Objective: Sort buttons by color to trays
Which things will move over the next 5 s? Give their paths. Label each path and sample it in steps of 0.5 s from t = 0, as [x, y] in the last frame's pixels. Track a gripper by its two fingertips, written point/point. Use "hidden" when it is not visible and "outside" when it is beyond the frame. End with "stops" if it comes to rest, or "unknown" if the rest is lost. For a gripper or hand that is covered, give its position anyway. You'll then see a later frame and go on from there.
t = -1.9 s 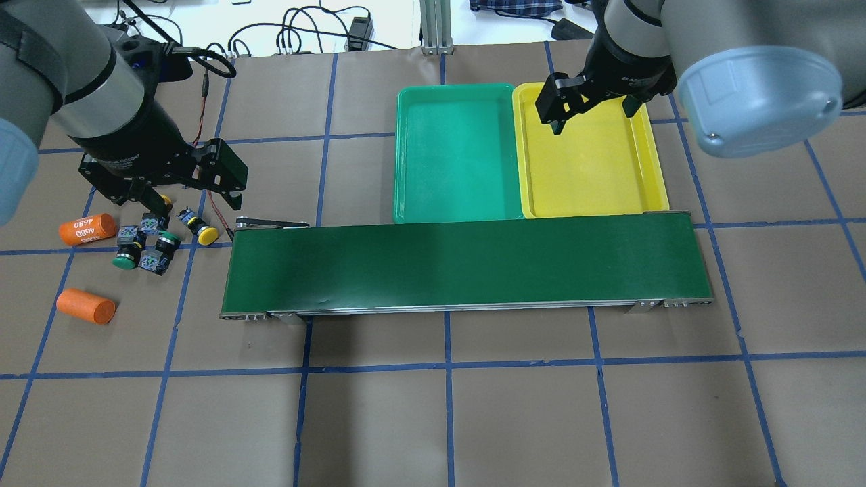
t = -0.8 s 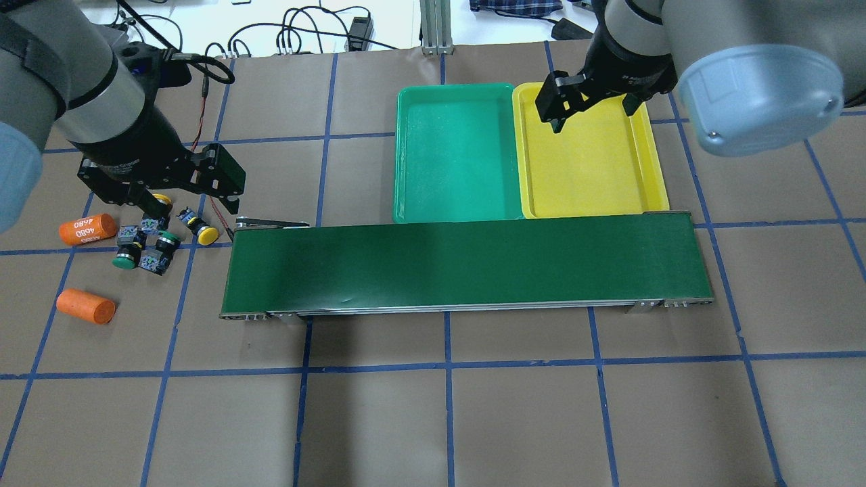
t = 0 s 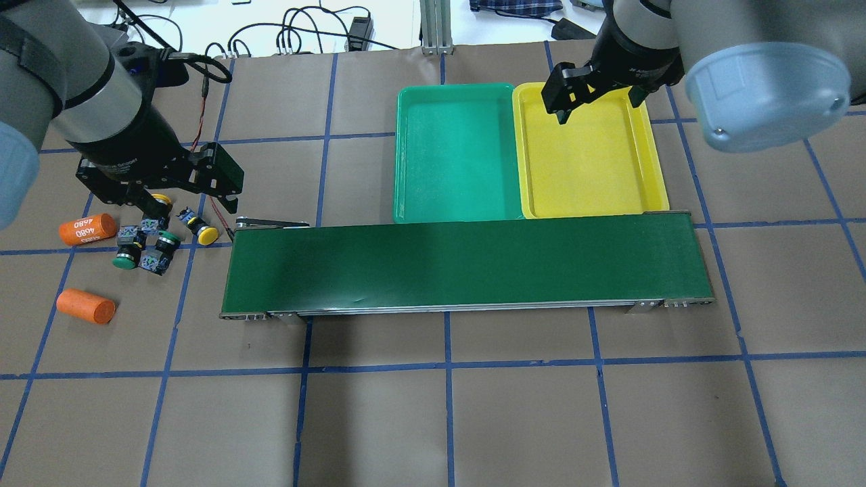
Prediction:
orange cylinder with white print: [88, 230] [88, 230] [88, 230] [88, 230] [88, 230] [88, 230] [88, 230] [88, 230] [88, 230] [88, 230] [133, 223]
robot's left gripper: [161, 213]/[232, 208] [153, 211]/[223, 204] [73, 206]/[140, 187] [4, 204]/[64, 191] [23, 208]/[75, 197] [47, 208]/[94, 194] [56, 215]/[102, 202] [52, 225]/[99, 213] [56, 227]/[102, 216] [61, 229]/[106, 218] [53, 205]/[99, 196]

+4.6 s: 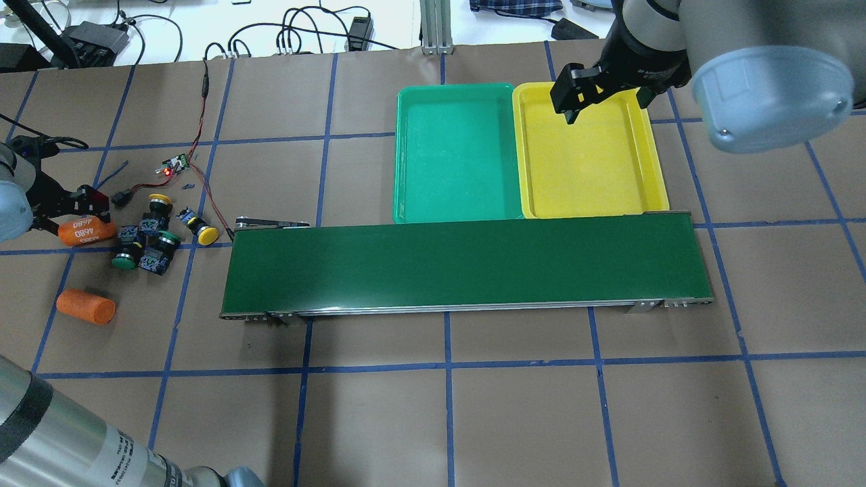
orange cylinder with white print: [88, 230] [139, 222] [189, 214] [226, 222] [247, 243] [255, 250] [263, 253] [272, 252] [281, 252] [289, 252] [299, 252]
robot's left gripper: [62, 228]/[105, 217] [55, 199]/[101, 191] [144, 177]/[190, 178] [216, 218]/[260, 223] [226, 238]/[269, 243] [227, 245]/[272, 249] [204, 229]/[254, 233] [62, 216]/[115, 220] [16, 244]/[63, 253] [48, 267]/[90, 279] [59, 274]/[99, 286]
robot's right gripper: [569, 118]/[635, 105] [568, 118]/[634, 105] [565, 120]/[631, 106] [565, 120]/[630, 107] [565, 121]/[631, 106] [566, 120]/[631, 106] [566, 120]/[632, 105] [565, 120]/[630, 107] [545, 127]/[609, 117] stops

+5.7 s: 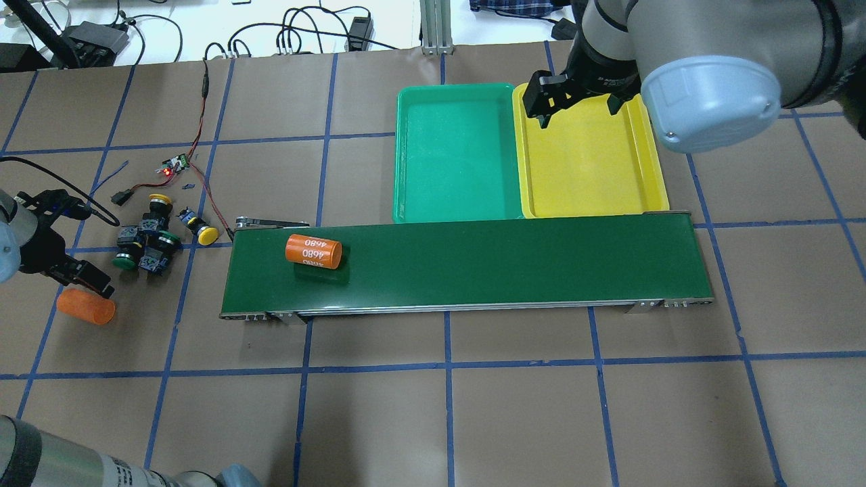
orange cylinder with white print: [314, 252] [323, 251] [333, 251] [342, 250] [351, 250] [359, 250] [367, 250] [376, 250] [386, 251] [395, 255] [402, 260]
plain orange cylinder: [85, 306] [85, 306] [85, 306] [84, 305] [81, 302] [95, 292] [150, 270] [206, 248] [249, 240] [258, 250] [267, 252]
robot's left gripper: [69, 281]/[107, 293] [67, 286]/[104, 298] [69, 289]/[106, 301] [70, 293]/[107, 304] [67, 294]/[102, 305] [56, 269]/[92, 279] [112, 202]/[154, 204] [212, 207]/[255, 209] [229, 239]/[272, 242] [229, 247]/[275, 249] [206, 239]/[257, 241]
robot's right gripper: [544, 121]/[607, 110] [544, 121]/[608, 109] [545, 120]/[609, 108] [544, 122]/[607, 110] [542, 127]/[603, 116] [542, 138]/[603, 126] [546, 139]/[607, 128] [538, 136]/[601, 130] [536, 129]/[600, 122] [539, 120]/[605, 113] [546, 113]/[612, 105]

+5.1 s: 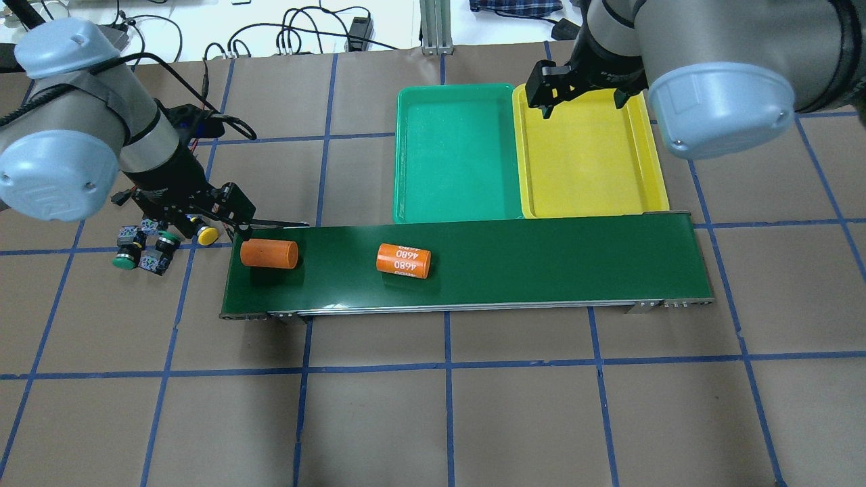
orange cylinder with white print: [403, 261] [413, 259] [423, 258] [432, 257] [441, 257] [450, 256] [458, 256] [467, 256] [475, 255] [484, 255] [493, 254]
plain orange cylinder: [269, 253] [278, 253] [287, 253] [295, 253] [304, 254] [313, 253] [321, 253] [329, 253] [337, 253] [346, 253] [355, 253]
green-capped push button: [129, 248] [129, 248] [129, 248] [129, 248] [129, 248] [129, 248] [129, 248] [113, 241] [147, 243] [192, 248] [238, 253]
robot's left gripper: [194, 234]/[246, 236] [83, 216]/[138, 213] [44, 200]/[95, 204] [58, 219]/[102, 221] [88, 233]/[120, 233] [96, 238]/[130, 238] [106, 244]/[138, 244] [110, 241]/[128, 241] [117, 220]/[136, 222] [181, 219]/[203, 219] [236, 251]/[257, 249]

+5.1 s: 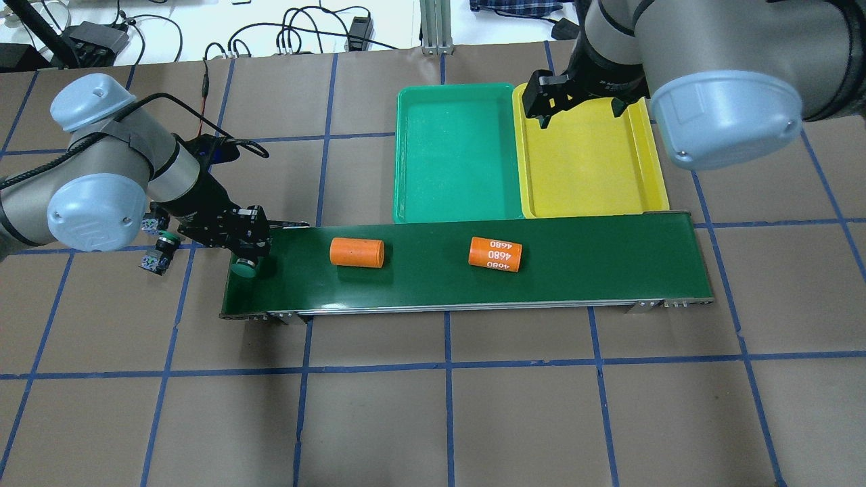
orange cylinder with white print: [495, 254] [502, 254] [509, 254] [522, 253] [531, 253] [540, 253] [549, 252] [558, 252] [567, 251] [575, 251] [584, 250]
plain orange cylinder: [357, 253] [364, 253] [370, 254] [382, 258] [391, 258] [400, 258] [409, 258] [418, 258] [426, 258] [434, 257] [443, 257]
green-capped push button: [248, 254] [258, 259] [269, 262] [282, 262] [291, 262] [300, 262] [309, 262] [317, 262] [325, 262] [333, 261] [342, 261]
yellow-capped push button: [157, 214] [157, 214] [157, 214] [157, 214] [157, 214] [157, 214] [157, 214] [159, 215] [181, 228] [203, 240] [226, 255]
robot's left gripper: [244, 253]/[264, 251] [239, 254]/[276, 249] [165, 200]/[216, 195] [107, 169]/[157, 172] [114, 187]/[149, 191] [130, 199]/[163, 201] [142, 208]/[174, 209] [153, 211]/[167, 211] [148, 202]/[163, 201] [199, 224]/[215, 222] [236, 262]/[252, 260]

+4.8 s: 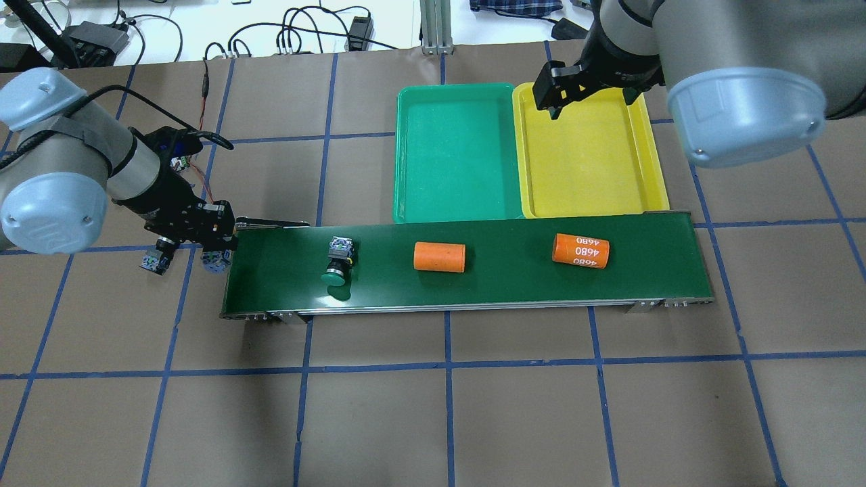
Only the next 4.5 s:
orange cylinder with white print: [580, 250] [592, 250] [601, 250] [610, 250] [620, 250] hidden hidden hidden hidden hidden
plain orange cylinder: [440, 257] [451, 257] [459, 257] [469, 257] [478, 256] [487, 256] [497, 256] [506, 255] [516, 255] [524, 254]
green-capped push button: [338, 261] [349, 261] [358, 261] [366, 261] [375, 261] [385, 261] [392, 261] hidden hidden hidden
yellow-capped push button: [218, 249] [242, 267] [255, 273] [264, 273] [273, 273] [282, 273] [291, 273] [300, 273] [309, 272] [317, 272]
robot's left gripper: [226, 255]/[242, 253] [243, 265]/[259, 263] [221, 259]/[264, 252] [141, 196]/[194, 191] [83, 195]/[133, 197] [94, 203]/[136, 210] [121, 224]/[153, 230] [129, 236]/[160, 241] [136, 242]/[167, 247] [147, 248]/[168, 252]
robot's right gripper: [554, 112]/[622, 100] [556, 119]/[624, 106] [556, 144]/[622, 132] [543, 158]/[607, 151] [488, 178]/[552, 177] [421, 191]/[481, 189] [364, 220]/[420, 218] [373, 230]/[423, 230] [398, 239]/[442, 239] [406, 253]/[445, 254]

